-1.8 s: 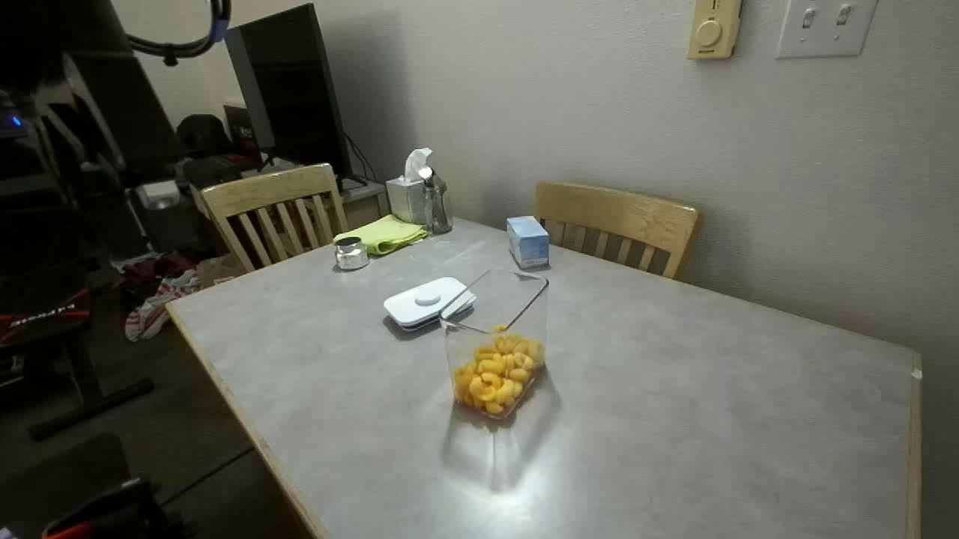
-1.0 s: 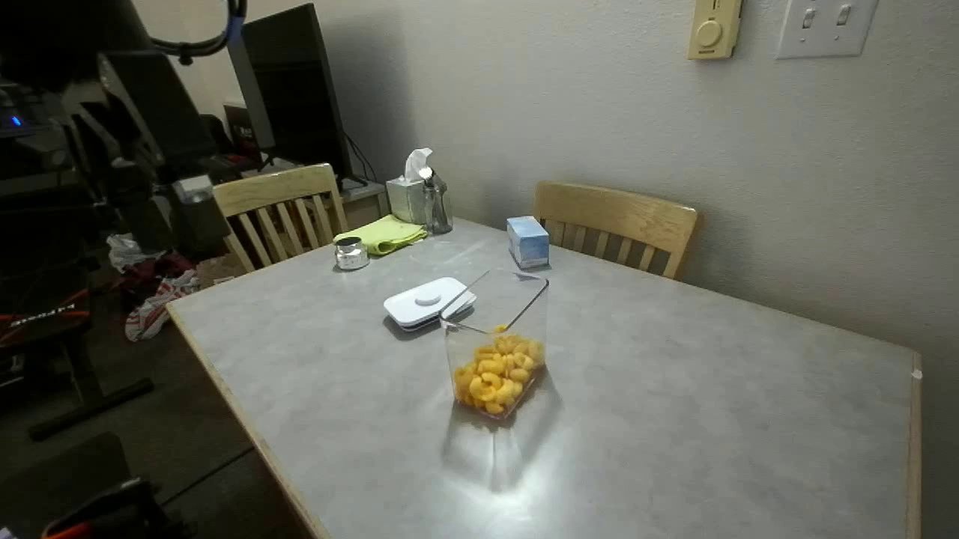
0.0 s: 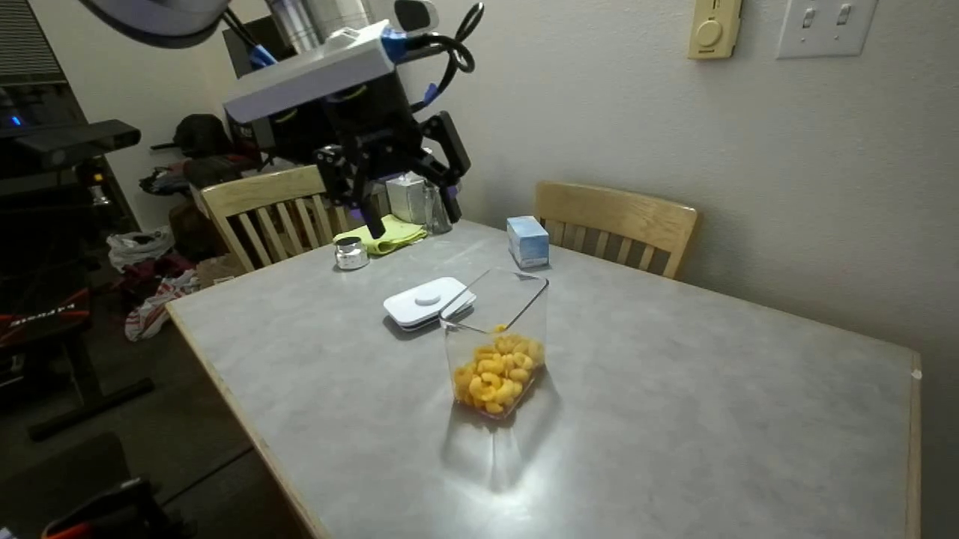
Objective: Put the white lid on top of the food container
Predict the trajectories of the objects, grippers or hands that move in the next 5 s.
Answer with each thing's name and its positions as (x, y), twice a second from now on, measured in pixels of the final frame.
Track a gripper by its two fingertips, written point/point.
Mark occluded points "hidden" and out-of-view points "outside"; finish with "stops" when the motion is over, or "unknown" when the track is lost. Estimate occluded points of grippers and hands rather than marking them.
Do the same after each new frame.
gripper: (453, 218)/(382, 234) (501, 211)/(442, 222) (505, 208)/(452, 216) (494, 214)/(443, 219) (472, 240)/(429, 236) (457, 255)/(424, 242) (450, 254)/(421, 238) (435, 269)/(408, 251) (415, 286)/(395, 268) (426, 297)/(403, 280) (445, 298)/(414, 284)

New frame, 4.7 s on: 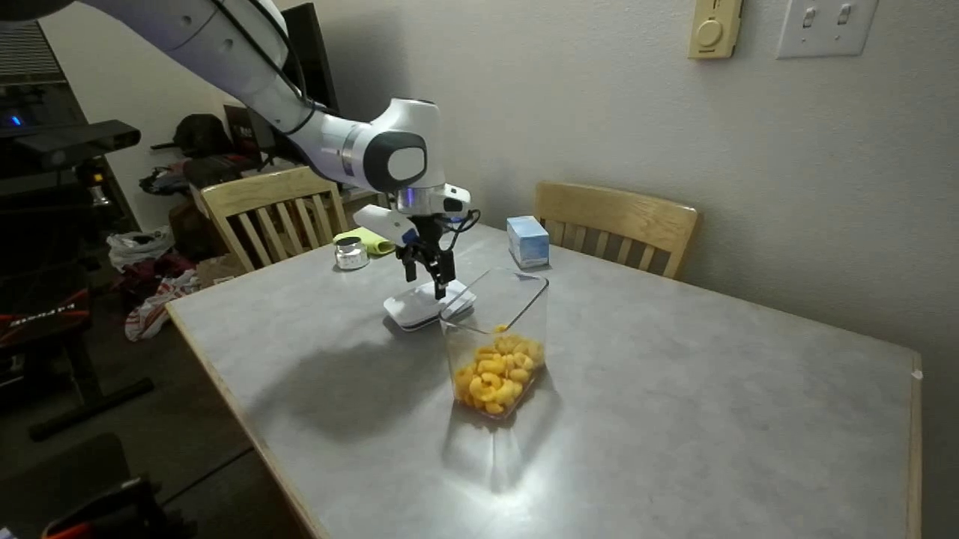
gripper: (439, 296)/(412, 281) (443, 300)/(412, 286) (434, 293)/(409, 276) (421, 288)/(412, 265) (418, 303)/(413, 278) (432, 314)/(425, 289) (444, 302)/(433, 279) (453, 298)/(438, 276) (448, 289)/(432, 268) (442, 289)/(429, 267) (435, 296)/(423, 274)

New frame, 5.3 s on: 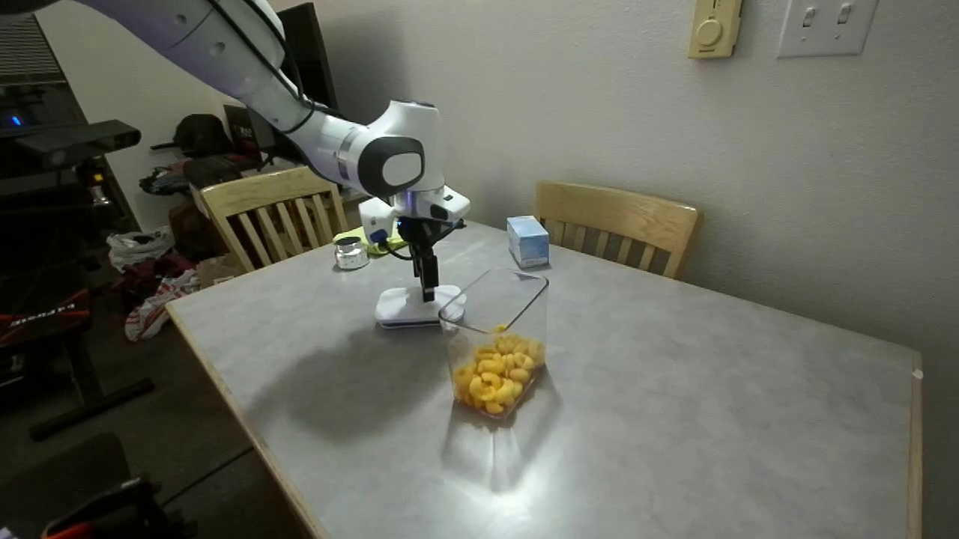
gripper: (429, 299)/(419, 276) (418, 296)/(410, 274) (409, 293)/(401, 271) (412, 300)/(392, 280) (435, 300)/(398, 285) (433, 281)/(389, 274) (425, 279)/(380, 274) (427, 298)/(382, 293) (442, 306)/(396, 304) (449, 301)/(404, 301) (450, 296)/(405, 297)

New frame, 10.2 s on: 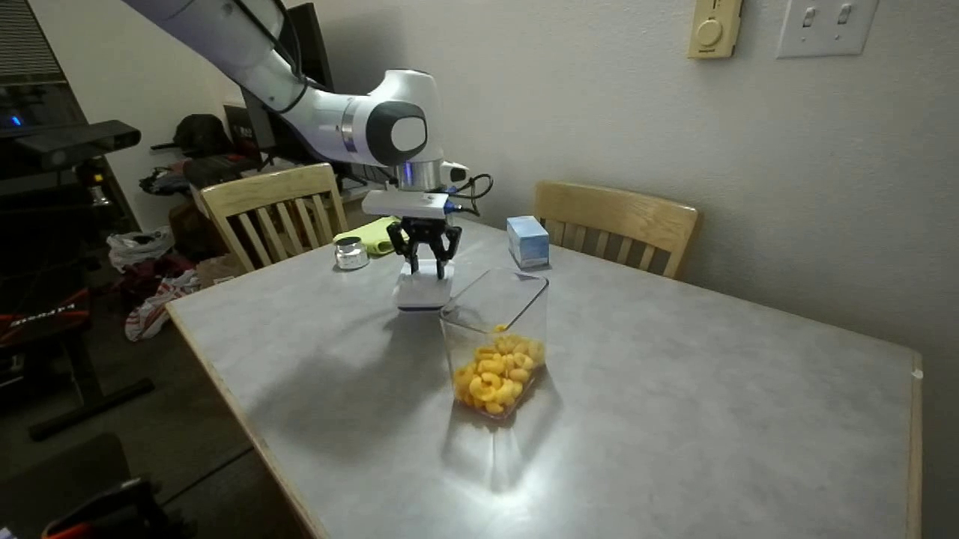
white lid: (424, 286) (429, 252) (427, 226) (422, 210) (418, 210) (421, 212) (436, 221) (449, 224) (465, 248) (489, 267) (498, 271)
gripper: (439, 275)/(417, 273) (445, 243)/(422, 241) (447, 211)/(423, 211) (439, 195)/(414, 195) (437, 197)/(412, 197) (437, 201)/(412, 202) (458, 206)/(434, 209) (473, 204)/(451, 208) (482, 235)/(464, 234) (509, 259)/(489, 255) (519, 256)/(496, 251)

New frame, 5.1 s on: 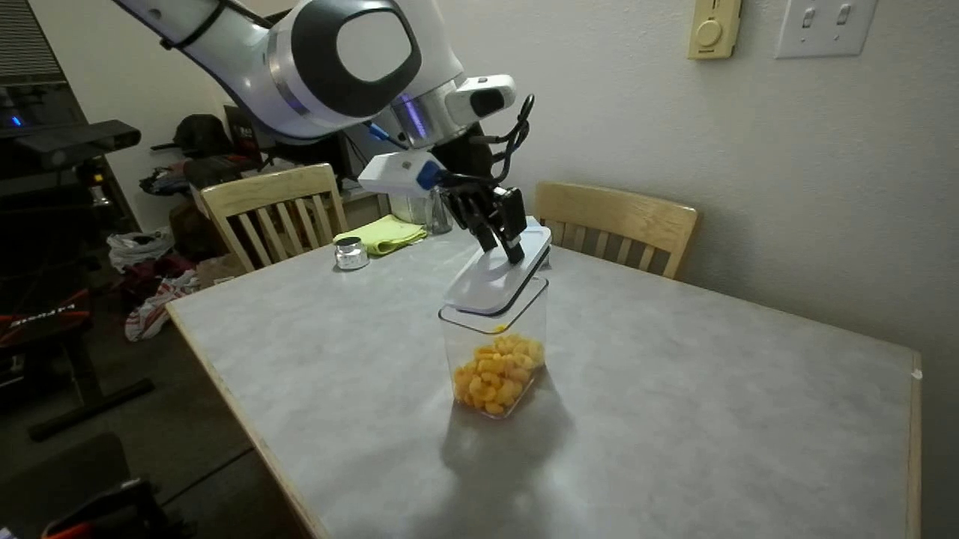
white lid: (499, 271) (470, 281) (444, 283) (456, 272) (466, 286) (472, 293) (473, 293) (470, 292) (456, 299) stops
clear food container with yellow snacks: (496, 344) (476, 343) (474, 344) (474, 344) (474, 343) (474, 343) (473, 342) (471, 341) (459, 346) stops
gripper: (516, 257)/(494, 252) (488, 268)/(467, 259) (463, 273)/(446, 263) (476, 261)/(458, 252) (488, 272)/(469, 263) (495, 283)/(476, 272) (495, 282)/(476, 270) (491, 282)/(472, 269) (476, 291)/(458, 277) stops

